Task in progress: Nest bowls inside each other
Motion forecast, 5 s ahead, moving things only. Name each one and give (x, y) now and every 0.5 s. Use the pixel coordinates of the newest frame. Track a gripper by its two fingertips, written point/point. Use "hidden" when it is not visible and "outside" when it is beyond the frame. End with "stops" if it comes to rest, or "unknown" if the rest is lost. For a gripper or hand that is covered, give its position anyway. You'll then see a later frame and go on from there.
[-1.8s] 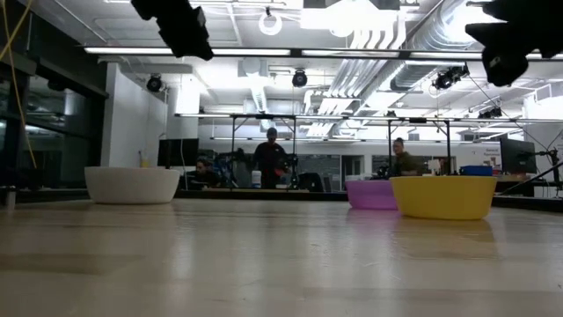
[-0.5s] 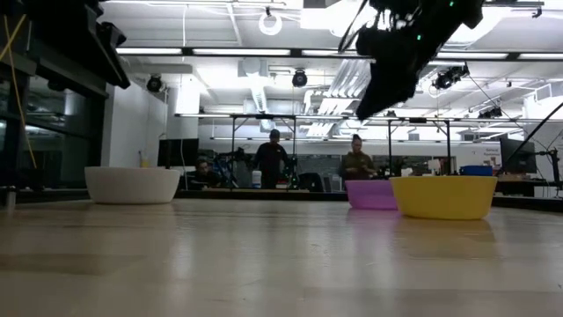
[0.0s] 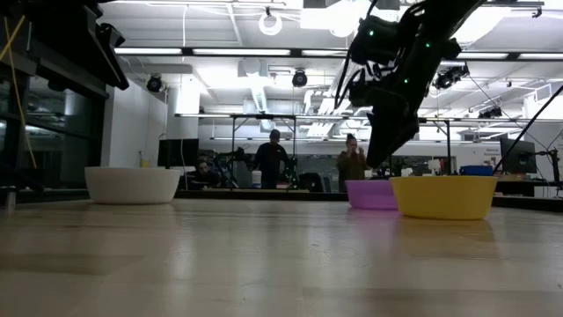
purple translucent bowl: (376, 195) (376, 195) (376, 195) (376, 195) (376, 195) (352, 171) (328, 148) (289, 132) (228, 128) (200, 114) (180, 96)
robot's left gripper: (126, 87)/(117, 84) (127, 86)/(118, 83) (126, 87)/(117, 84) (125, 87)/(117, 84) (125, 87)/(117, 84) (125, 87)/(117, 84) (121, 88)/(112, 84) (82, 87)/(70, 83) (9, 72)/outside (32, 74)/(21, 71) (33, 72)/(21, 70)
robot's right gripper: (362, 164)/(366, 166) (361, 173)/(364, 174) (367, 184)/(370, 184) (367, 184)/(370, 184) (368, 184)/(369, 184) (369, 184)/(369, 184) (349, 159)/(349, 159) (306, 131)/(306, 131) (227, 116)/(227, 116) (217, 102)/(217, 102) (204, 77)/(204, 77)

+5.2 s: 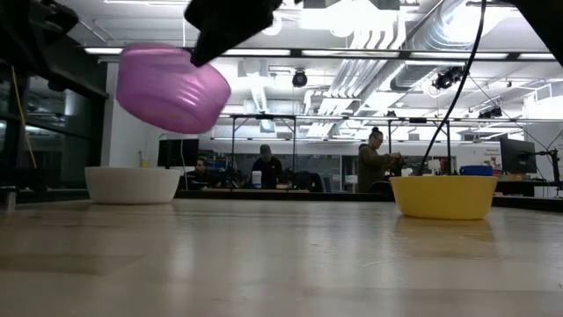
purple translucent bowl: (172, 89) (150, 65) (141, 54) (135, 51) (144, 58) (152, 65) (152, 65) (148, 61) (145, 58) (143, 60) (142, 63)
robot's left gripper: (46, 73)/(33, 71) (79, 63)/(67, 62) (89, 31)/(75, 31) (96, 19)/(81, 19) (117, 51)/(103, 51) outside outside (99, 32)/(81, 28) (88, 23)/(69, 17) (89, 44)/(69, 39) (77, 48)/(76, 48)
robot's right gripper: (193, 59)/(193, 59) (179, 24)/(179, 24) (171, 13)/(171, 13) (167, 4)/(167, 4) outside (179, 21)/(179, 21) (180, 25)/(180, 25) (176, 15)/(176, 15) stops

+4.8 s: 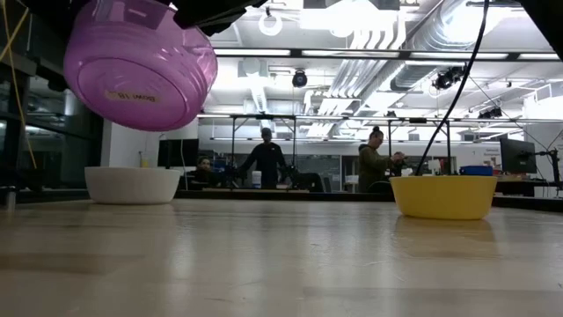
purple translucent bowl: (141, 63) (144, 63) (145, 63) (149, 69) (146, 71) (143, 77) (142, 91) (142, 110) (141, 130) (141, 151) (141, 163)
robot's left gripper: (74, 46)/(72, 45) (78, 48)/(77, 48) (79, 49)/(79, 49) (80, 49)/(80, 49) (78, 51)/(78, 51) (84, 53)/(84, 53) (81, 69)/(81, 69) (107, 84)/(107, 84) (121, 117)/(121, 117) (127, 139)/(127, 139) (127, 152)/(127, 152)
robot's right gripper: (177, 18)/(177, 18) (177, 17)/(177, 17) (177, 17)/(177, 17) (180, 19)/(171, 29) (176, 16)/(164, 30) outside/(169, 16) outside outside outside outside outside

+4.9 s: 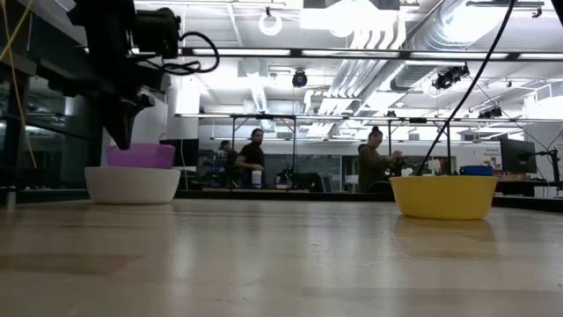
purple translucent bowl: (141, 160) (141, 172) (141, 179) stops
robot's left gripper: (126, 148)/(126, 148) (132, 163)/(130, 164) (135, 162)/(130, 163) (147, 135)/(143, 134) (153, 102)/(145, 99) (134, 96)/(123, 92) (100, 112)/(86, 109) (69, 102)/(48, 98) (63, 103)/(42, 98) stops
robot's right gripper: outside outside outside outside (349, 103)/(341, 114) (355, 123)/(360, 127) (362, 123)/(375, 124) (403, 145)/(417, 141) (388, 171)/(403, 167) (389, 195)/(404, 190) (389, 194)/(400, 190)

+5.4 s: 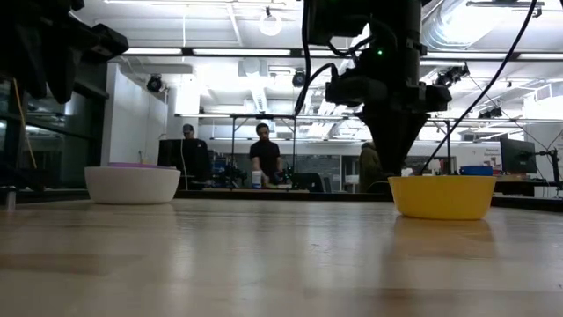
yellow bowl: (442, 197) (442, 197) (442, 197) (439, 197) (411, 194) (384, 192) (324, 163) (314, 157) (301, 117) (283, 75) (269, 64)
robot's left gripper: (63, 102)/(42, 98) (59, 102)/(37, 97) (59, 102)/(37, 97) (59, 102)/(37, 97) (59, 102)/(37, 97) (60, 102)/(38, 98) (88, 103)/(72, 101) (124, 118)/(116, 117) (159, 110)/(149, 109) (176, 92)/(163, 92) (196, 74)/(182, 76)
robot's right gripper: (384, 173)/(388, 173) (387, 176)/(391, 175) (384, 176)/(393, 175) (387, 190)/(396, 189) (389, 189)/(390, 189) (373, 189)/(373, 189) (311, 137)/(311, 137) (321, 139)/(321, 139) (321, 101)/(321, 101) (314, 49)/(314, 49) (301, 34)/(301, 34)

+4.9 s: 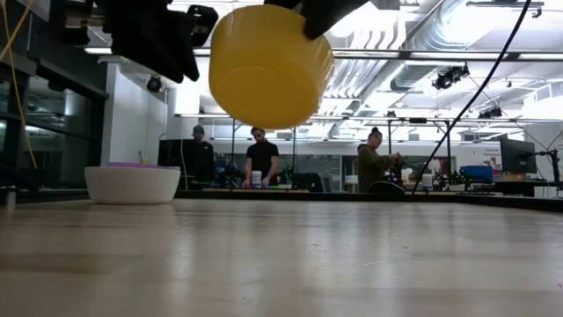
yellow bowl: (271, 66) (267, 76) (265, 94) (259, 98) (249, 91) (242, 85) (239, 82) (230, 81) (231, 78) (229, 80) (238, 88)
robot's left gripper: (194, 78)/(180, 79) (199, 52)/(183, 54) (186, 48)/(167, 51) (190, 51)/(170, 54) (189, 57)/(169, 62) (193, 84)/(173, 92) (189, 88)/(179, 92) (177, 94)/(177, 94) (181, 92)/(181, 92) (180, 95)/(180, 95) (186, 96)/(186, 96)
robot's right gripper: (301, 37)/(301, 37) (297, 28)/(297, 28) (305, 75)/(305, 75) (311, 82)/(311, 82) (301, 79)/(301, 79) (288, 70)/(288, 70) (289, 71)/(289, 71) (278, 66)/(274, 66) (272, 69)/(256, 67) (260, 67)/(241, 64) (255, 68)/(240, 64)

